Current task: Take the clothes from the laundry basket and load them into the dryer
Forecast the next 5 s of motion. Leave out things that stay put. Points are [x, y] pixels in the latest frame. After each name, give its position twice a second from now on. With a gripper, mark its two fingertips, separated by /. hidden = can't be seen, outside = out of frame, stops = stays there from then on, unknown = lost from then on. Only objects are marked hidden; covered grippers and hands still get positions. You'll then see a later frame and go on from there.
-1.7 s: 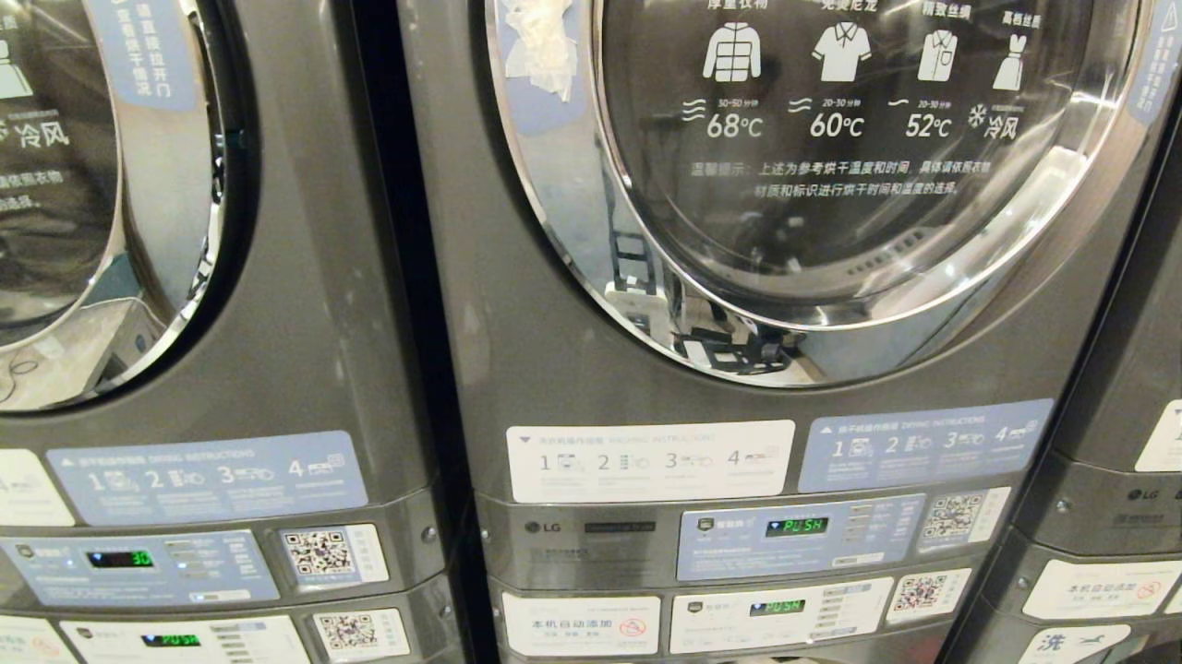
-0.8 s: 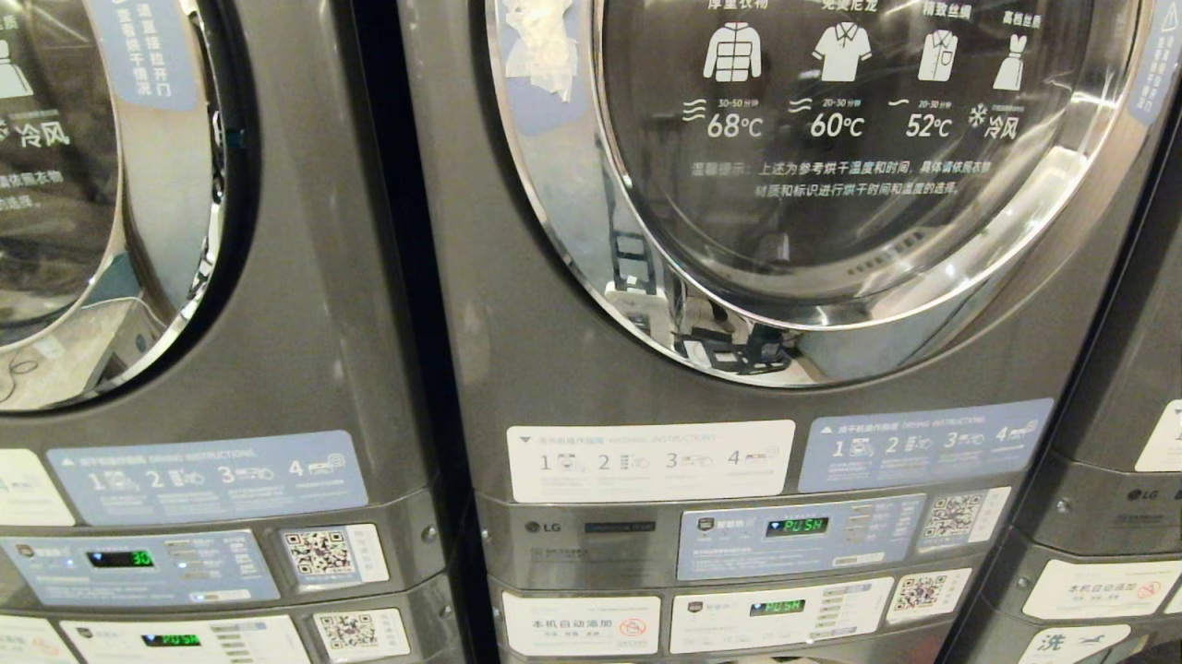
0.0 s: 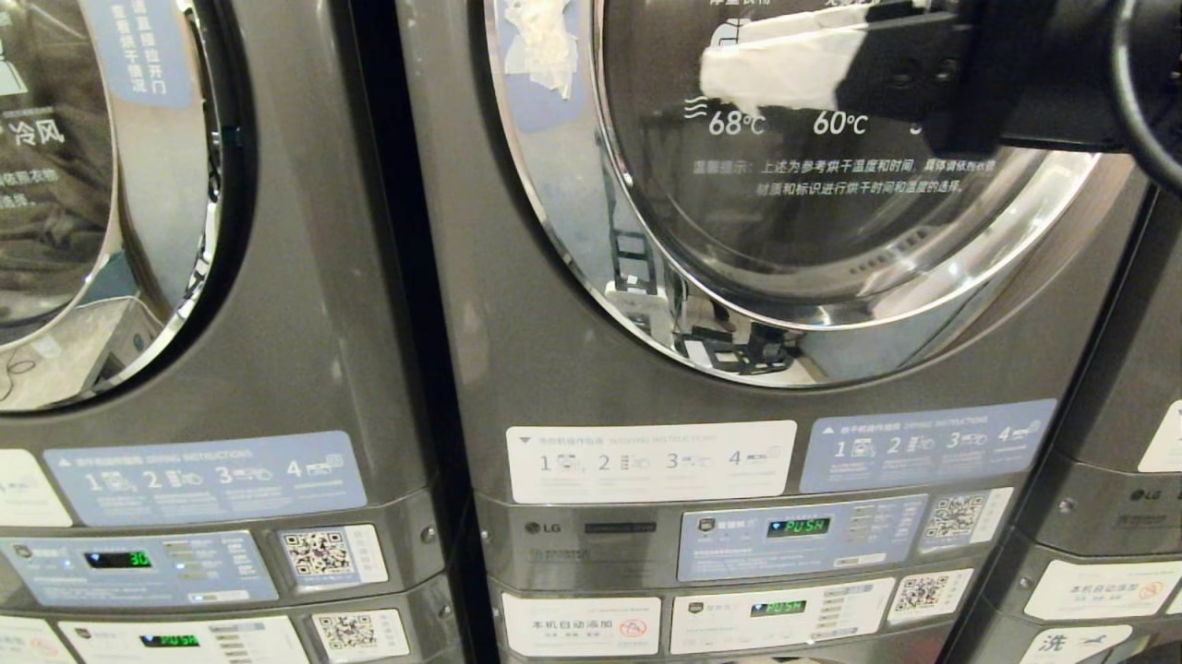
round chrome-rimmed dryer door: [840, 46] [840, 46] [840, 46] [839, 46] [840, 46] [840, 46] [840, 46] [842, 47] [848, 52] [862, 59] [908, 75]
right gripper: [702, 77]/[742, 37] [597, 90]/[640, 61] [501, 105]/[546, 85] [476, 126]/[536, 105] [513, 127]/[610, 80] [568, 117]/[658, 76] [557, 140]/[648, 95] [534, 179]/[630, 126] [563, 188]/[675, 128] [664, 205]/[748, 126] [1059, 252]/[935, 113]

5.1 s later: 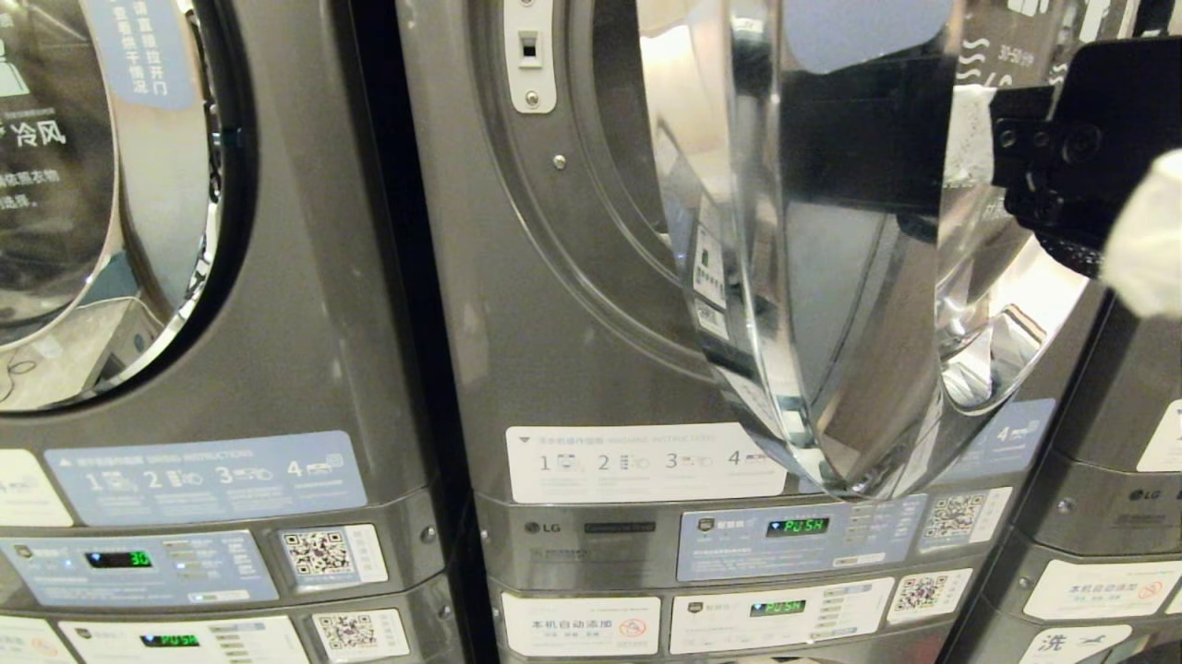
round chrome-rimmed dryer door: [914, 77] [1043, 120] [1151, 156] [1126, 150] [1098, 141] [1077, 135] stops

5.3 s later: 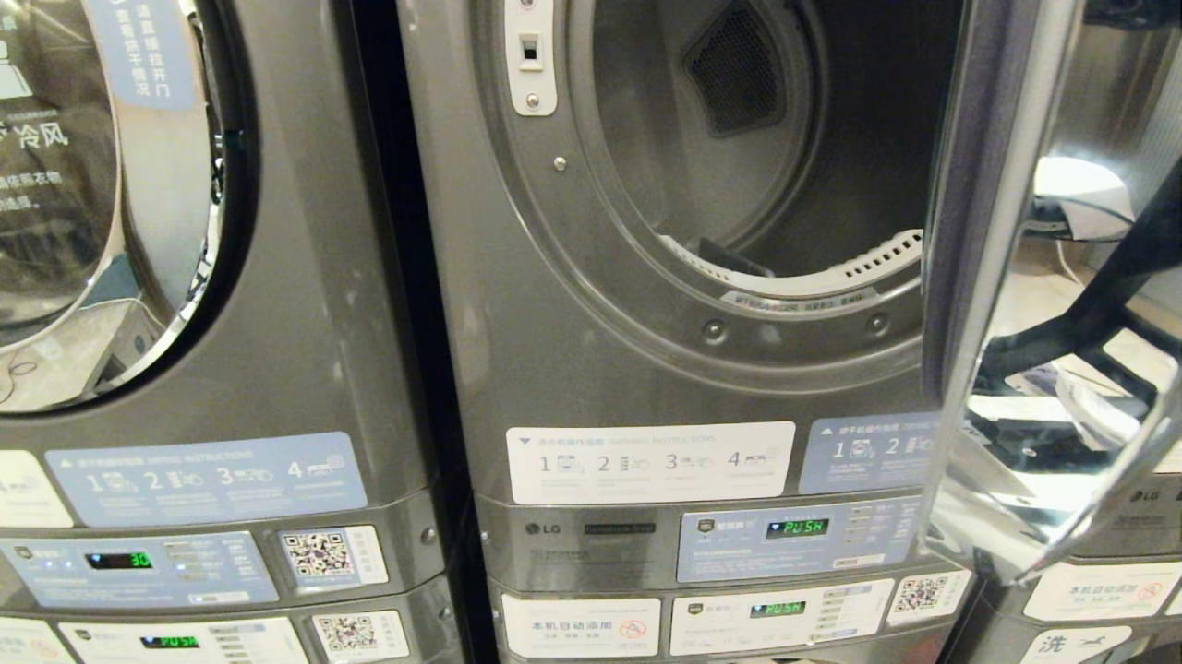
round chrome-rimmed dryer door: [1071, 133] [1059, 132] [997, 129] [956, 129] [914, 129] [843, 127] [712, 119] [581, 111] [443, 111] [321, 111] [236, 111]

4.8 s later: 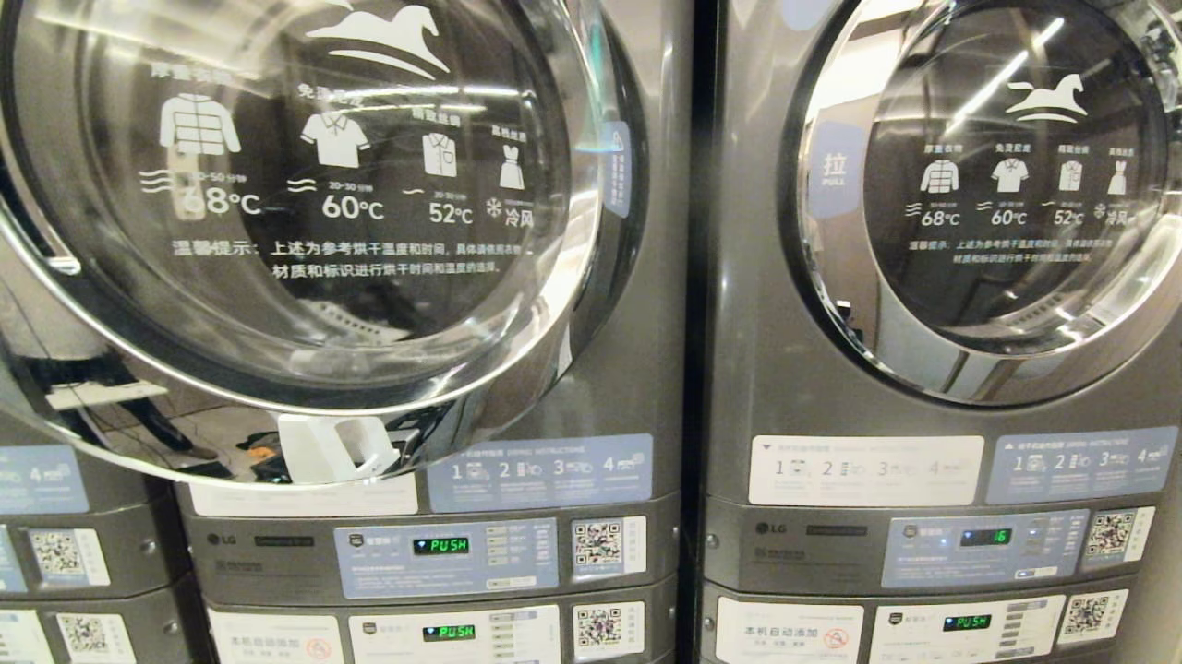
round chrome-rimmed dryer door: [259, 111] [224, 115] [282, 138] [302, 146] [301, 146] [301, 146] [301, 146] [301, 146] [303, 145] [317, 138] [502, 132]
left gripper: outside outside outside outside outside outside outside outside [73, 285]/[85, 300] [121, 320]/[136, 338] [106, 357]/[123, 374]

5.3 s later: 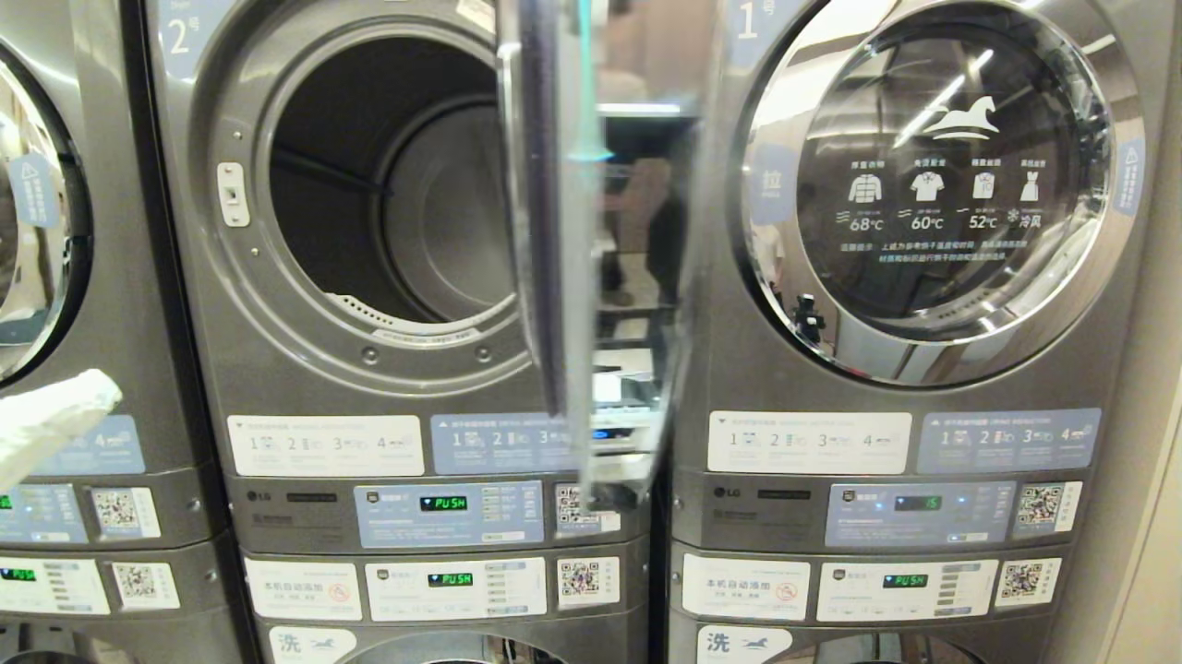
round chrome-rimmed dryer door: [600, 129] [851, 129] [881, 136] [886, 138] [886, 138] [886, 136] [886, 130] [886, 123] [886, 114] [887, 104] [889, 90]
left gripper: [98, 376]/[116, 393] [98, 527]/[113, 542] outside outside outside outside outside outside outside outside outside

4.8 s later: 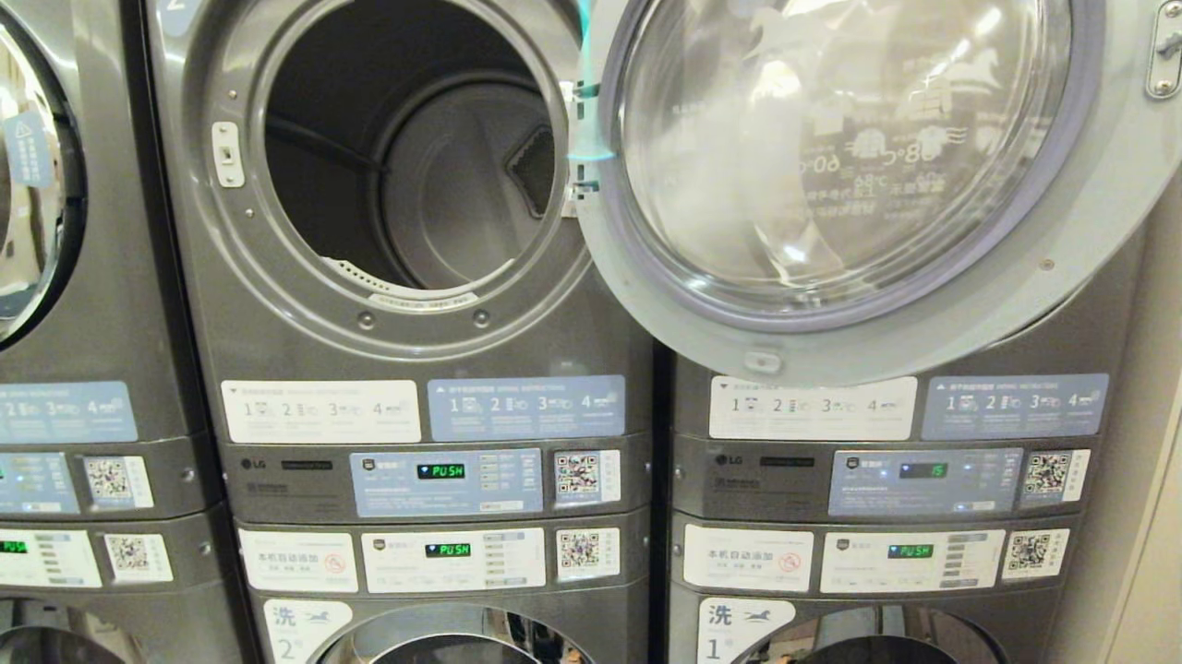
round chrome-rimmed dryer door: [888, 98] [890, 78] [890, 54] [891, 16] [883, 6] [871, 0] [846, 0] [815, 0] [805, 0] hidden hidden

